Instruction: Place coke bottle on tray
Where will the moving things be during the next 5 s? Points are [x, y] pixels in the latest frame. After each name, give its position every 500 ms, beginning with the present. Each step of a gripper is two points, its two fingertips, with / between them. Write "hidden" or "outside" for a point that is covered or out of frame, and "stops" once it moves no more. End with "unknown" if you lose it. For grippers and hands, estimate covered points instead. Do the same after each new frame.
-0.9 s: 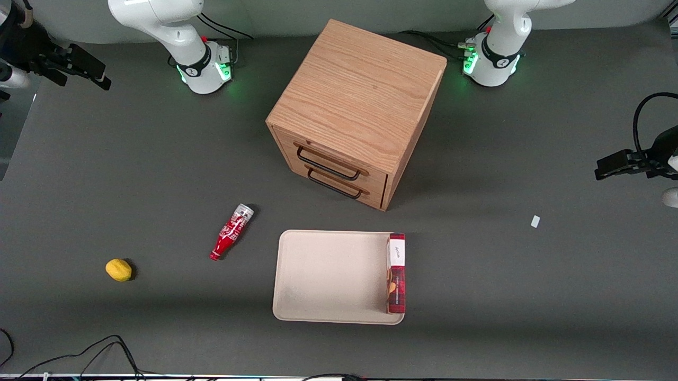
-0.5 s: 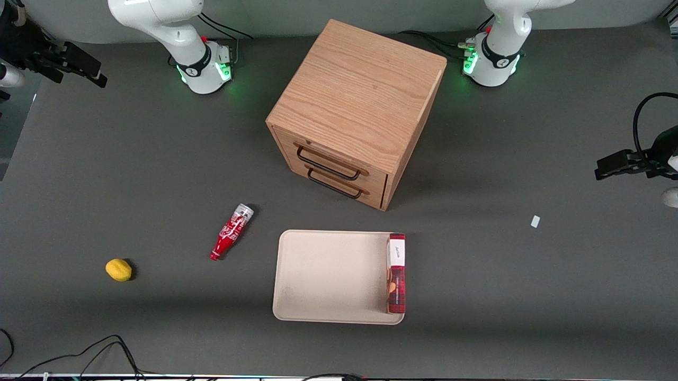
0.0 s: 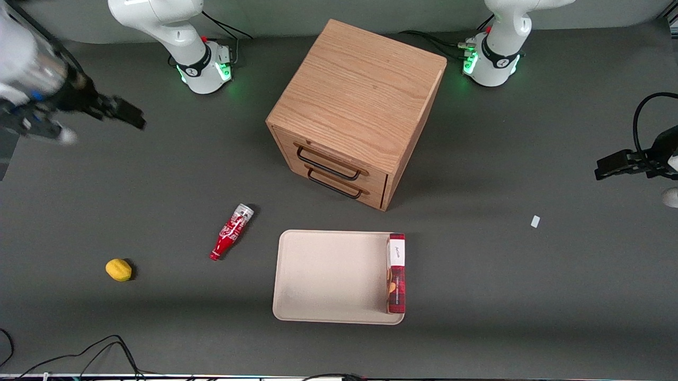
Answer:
red coke bottle: [232, 231] [232, 231] [232, 231] [232, 231] [232, 231] [239, 242] [249, 258] [259, 274] [273, 280] [290, 281] [300, 282]
gripper: [106, 117]/[144, 126] [174, 185]/[203, 201] [210, 211]/[233, 228] [223, 221]/[243, 237] [231, 226]/[242, 234] [220, 226]/[233, 234] [196, 234]/[214, 235] [247, 267]/[265, 267] [276, 279]/[291, 280] [282, 278]/[300, 280] [276, 279]/[303, 282]

